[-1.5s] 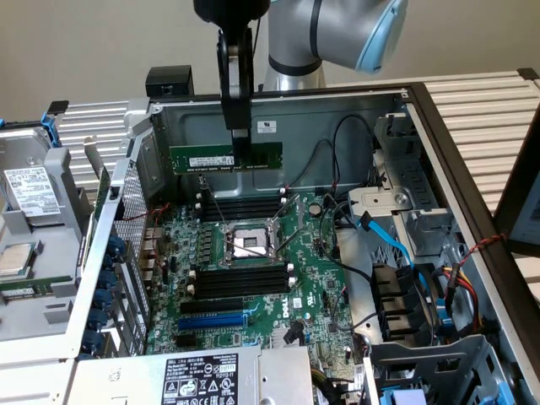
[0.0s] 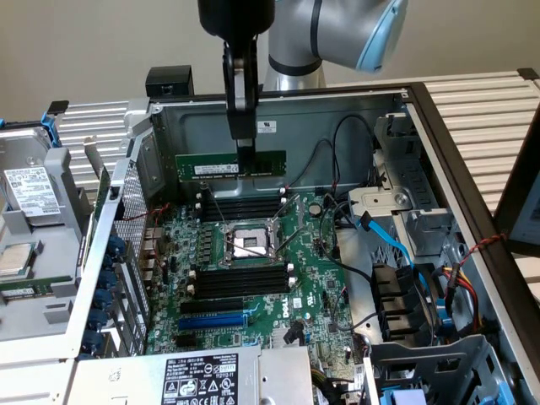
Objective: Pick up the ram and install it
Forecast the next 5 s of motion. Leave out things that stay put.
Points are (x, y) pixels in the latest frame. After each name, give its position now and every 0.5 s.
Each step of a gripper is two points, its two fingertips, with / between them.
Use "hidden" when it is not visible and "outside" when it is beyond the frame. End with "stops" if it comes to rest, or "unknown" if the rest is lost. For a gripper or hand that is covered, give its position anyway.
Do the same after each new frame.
green RAM stick: (231, 166) (233, 168) (235, 170) (237, 172) (237, 172) (237, 173) (238, 178) (238, 186) (239, 200) (240, 215) (241, 228)
black robot gripper: (247, 171)/(247, 166) (249, 174)/(249, 169) (251, 176)/(251, 171) (252, 178)/(252, 173) (252, 178)/(252, 173) (252, 179)/(252, 174) (253, 184)/(253, 179) (253, 192)/(253, 187) (254, 206)/(254, 201) (254, 220)/(254, 215) (255, 233)/(255, 228)

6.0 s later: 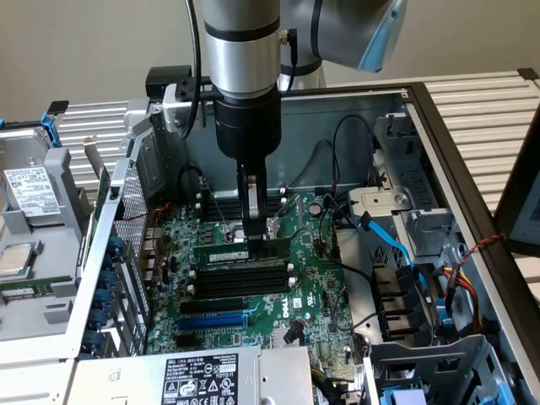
green RAM stick: (241, 252) (241, 255) (241, 258) (241, 262) (241, 265) (241, 266) (241, 267) stops
black robot gripper: (256, 256)/(256, 251) (255, 260)/(255, 255) (255, 263)/(255, 258) (255, 267)/(255, 262) (255, 270)/(255, 265) (254, 271)/(254, 266) (254, 272)/(254, 267) (254, 273)/(254, 268) stops

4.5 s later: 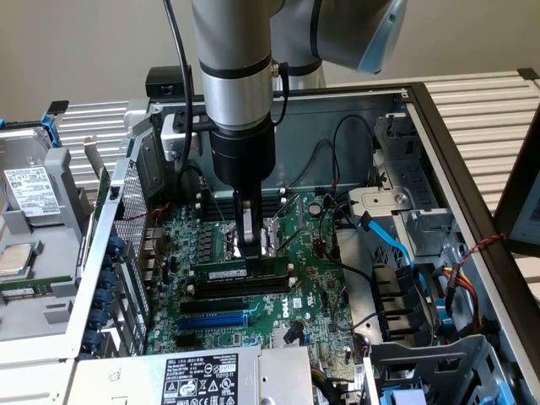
green RAM stick: (241, 270) (241, 271) (241, 273) (241, 273) (240, 273) (240, 275) (240, 276) (240, 277) stops
black robot gripper: (253, 275)/(253, 270) (253, 276)/(253, 271) (253, 278)/(253, 273) (253, 278)/(253, 273) (252, 278)/(252, 273) (252, 280)/(252, 275) (252, 281)/(252, 276) (251, 282)/(251, 277) (250, 285)/(250, 280) (247, 284)/(247, 276) (243, 282)/(243, 273)

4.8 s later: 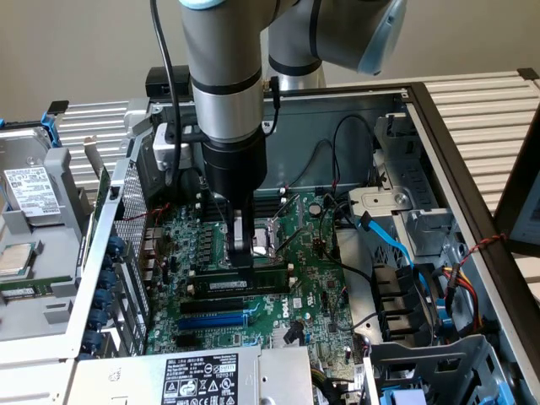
black robot gripper: (246, 283)/(246, 274) (240, 280)/(240, 272) (235, 277)/(235, 269) (231, 275)/(231, 266) (234, 272)/(234, 265) (237, 269)/(237, 263) stops

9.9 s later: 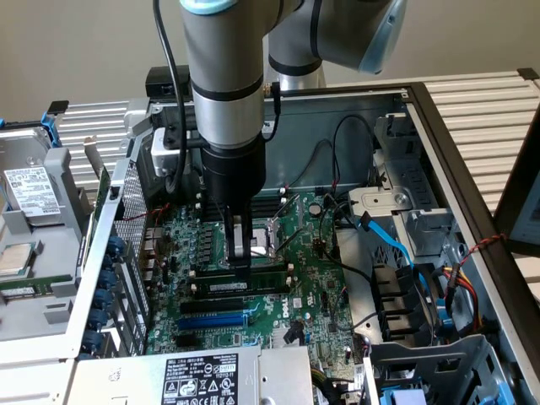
black robot gripper: (242, 278)/(242, 273) (242, 273)/(242, 268) (241, 267)/(241, 263) (240, 262)/(240, 258) stops

